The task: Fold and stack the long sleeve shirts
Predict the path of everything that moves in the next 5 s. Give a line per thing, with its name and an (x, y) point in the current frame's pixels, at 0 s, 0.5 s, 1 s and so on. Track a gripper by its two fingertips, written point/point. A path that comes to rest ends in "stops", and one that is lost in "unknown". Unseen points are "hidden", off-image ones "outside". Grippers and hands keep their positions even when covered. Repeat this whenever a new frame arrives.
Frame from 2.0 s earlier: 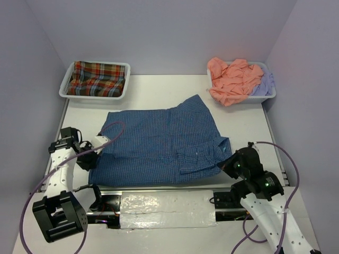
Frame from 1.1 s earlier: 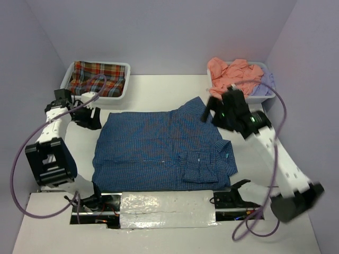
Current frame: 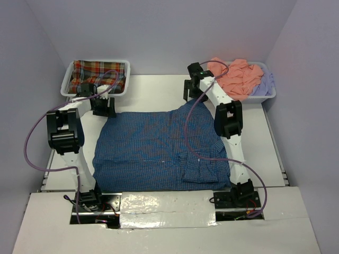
blue checked shirt: (163, 149) (163, 150) (163, 152) (163, 157) (163, 162) stops
robot's left gripper: (106, 115)/(117, 116) (119, 115)/(119, 115) (114, 119)/(114, 119) (108, 124)/(108, 124) (104, 141)/(104, 141) (101, 154)/(102, 160) (97, 128)/(102, 145) (97, 119)/(108, 131) (98, 122)/(109, 132) (101, 121)/(111, 130) (129, 113)/(138, 124)
robot's right gripper: (187, 101)/(201, 102) (190, 106)/(191, 106) (193, 110)/(193, 110) (197, 121)/(197, 121) (197, 141)/(197, 141) (191, 155)/(195, 156) (185, 142)/(196, 142) (159, 127)/(170, 123) (162, 129)/(169, 126) (169, 128)/(169, 128) (182, 128)/(182, 128)

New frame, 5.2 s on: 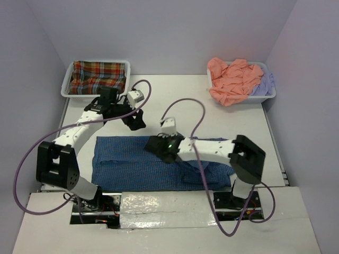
robot's left gripper: (138, 115)/(146, 126) (143, 127)/(150, 136) (143, 136)/(150, 145) (151, 148)/(157, 156) (161, 142)/(161, 142) (176, 115)/(176, 115) (178, 120)/(178, 120) (178, 114)/(178, 114) (178, 118)/(178, 118) (169, 108)/(177, 122) (167, 118)/(168, 137)
robot's right gripper: (175, 144)/(175, 144) (148, 171)/(160, 162) (161, 156)/(174, 150) (196, 141)/(209, 143) (203, 147)/(213, 150) (211, 147)/(218, 149) (197, 133)/(208, 130) (178, 131)/(188, 123) (194, 115)/(194, 115) (197, 115)/(197, 115) (190, 118)/(190, 118)

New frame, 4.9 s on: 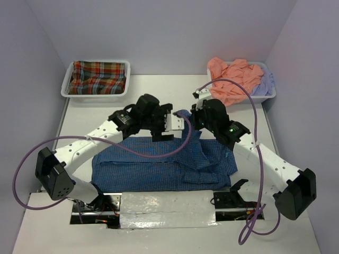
robot's left gripper: (168, 116)/(169, 135) (174, 114)/(177, 133) (175, 120)/(175, 120) (173, 141)/(173, 141) (164, 156)/(164, 156) (167, 157)/(167, 157) (173, 150)/(173, 150) (166, 148)/(166, 148) (175, 144)/(174, 144) (184, 124)/(183, 142) (177, 117)/(182, 132)
robot's right gripper: (190, 117)/(190, 117) (188, 120)/(188, 120) (187, 121)/(187, 121) (193, 128)/(204, 125) (195, 143)/(195, 143) (185, 166)/(185, 166) (184, 161)/(189, 159) (198, 141)/(210, 138) (202, 144)/(213, 143) (217, 143)/(230, 146) (208, 140)/(216, 142)

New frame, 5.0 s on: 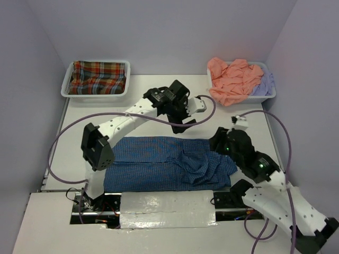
robot's left gripper: (177, 116)/(183, 132) (182, 138)/(186, 148) (189, 143)/(190, 145) (199, 136)/(199, 136) (200, 126)/(200, 126) (208, 124)/(208, 124) (195, 148)/(195, 148) (188, 166)/(185, 169) (193, 148)/(185, 165) (188, 135)/(190, 149) (194, 146)/(194, 149)
robot's right gripper: (209, 140)/(219, 141) (201, 144)/(205, 145) (200, 146)/(204, 147) (209, 137)/(212, 138) (209, 141)/(218, 144) (214, 144)/(214, 144) (228, 134)/(229, 134) (215, 144)/(217, 144) (205, 146)/(212, 149) (206, 146)/(214, 150) (207, 154)/(214, 158)

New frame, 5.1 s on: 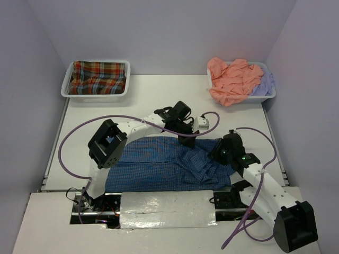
blue checked shirt: (163, 164) (163, 164) (163, 164) (163, 164) (163, 164) (163, 164) (163, 164) (162, 164) (156, 163) (148, 151) (147, 145)
robot's left gripper: (194, 148)/(194, 148) (196, 146)/(196, 146) (196, 144)/(196, 146) (192, 133)/(196, 147) (163, 120)/(169, 134) (101, 125)/(113, 133) (99, 134)/(109, 142) (101, 141)/(104, 143) (101, 150)/(101, 150) (94, 158)/(94, 158) (98, 165)/(98, 165)
robot's right gripper: (208, 155)/(212, 157) (215, 150)/(215, 150) (216, 149)/(218, 151) (219, 141)/(223, 143) (210, 152)/(210, 152) (208, 140)/(218, 146) (217, 138)/(230, 147) (219, 142)/(220, 143) (198, 128)/(198, 128) (181, 102)/(181, 102) (174, 86)/(184, 88)

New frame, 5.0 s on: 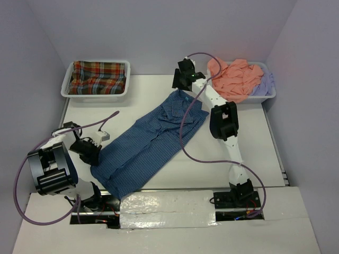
blue checked shirt: (147, 144) (147, 145) (147, 145) (148, 145) (155, 140) (159, 138) (159, 138) (159, 138) (160, 138) (161, 137) (166, 136)
robot's left gripper: (98, 164)/(98, 164) (96, 162)/(99, 165) (98, 154)/(102, 158) (107, 159)/(110, 162) (125, 167)/(126, 173) (133, 161)/(134, 173) (126, 136)/(127, 155) (126, 170)/(117, 177) (131, 175)/(125, 180) (133, 182)/(133, 182) (145, 172)/(145, 172)
robot's right gripper: (174, 87)/(183, 89) (183, 91)/(196, 93) (197, 121)/(205, 126) (193, 116)/(194, 117) (183, 92)/(185, 93) (183, 90)/(193, 92) (181, 114)/(195, 116) (173, 170)/(185, 169) (171, 182)/(183, 183) (177, 184)/(177, 184) (188, 172)/(188, 172)

